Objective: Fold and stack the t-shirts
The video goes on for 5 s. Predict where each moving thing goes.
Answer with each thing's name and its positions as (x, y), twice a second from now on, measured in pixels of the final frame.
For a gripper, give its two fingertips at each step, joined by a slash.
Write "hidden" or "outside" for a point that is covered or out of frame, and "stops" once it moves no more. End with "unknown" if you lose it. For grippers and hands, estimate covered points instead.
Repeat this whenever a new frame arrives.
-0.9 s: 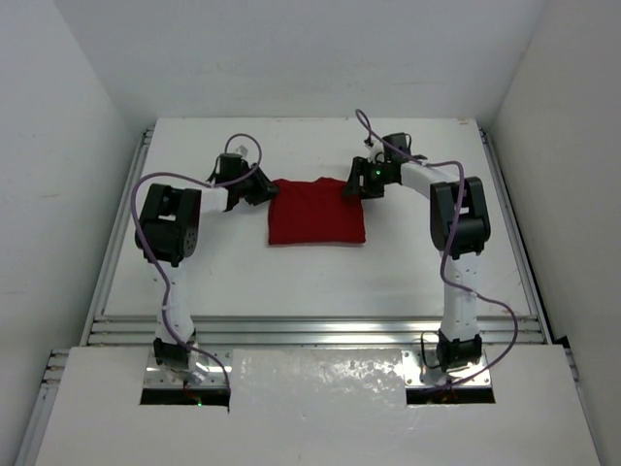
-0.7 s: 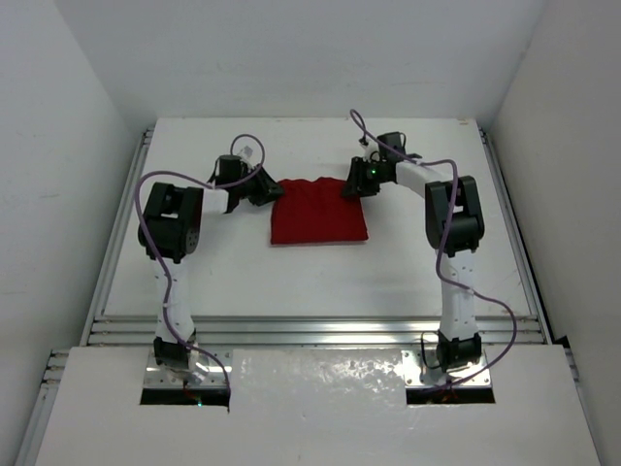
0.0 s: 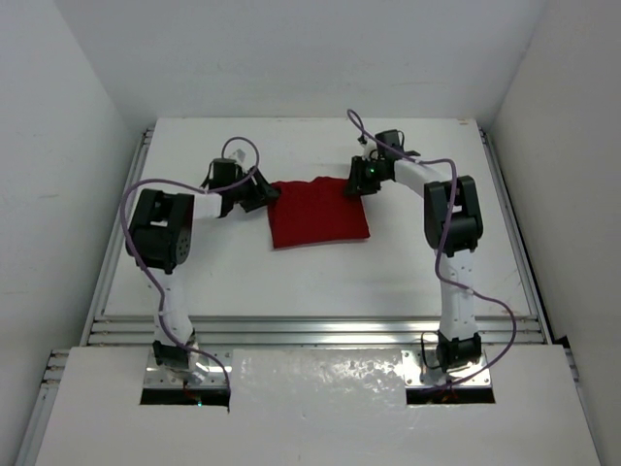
robot's left gripper: (268, 201)/(278, 196) (272, 201)/(280, 194) (267, 196)/(278, 189) (272, 194)/(283, 188) (286, 195)/(286, 195) (280, 199)/(280, 199) (274, 201)/(277, 198) (260, 172)/(267, 167) (260, 202)/(262, 201) (266, 201)/(267, 199) (208, 186)/(235, 166)
robot's right gripper: (345, 193)/(351, 194) (345, 193)/(355, 194) (345, 187)/(362, 190) (346, 186)/(363, 190) (348, 188)/(360, 190) (354, 192)/(354, 192) (346, 188)/(357, 191) (344, 186)/(359, 190) (350, 184)/(365, 187) (340, 182)/(355, 185) (372, 168)/(403, 170)

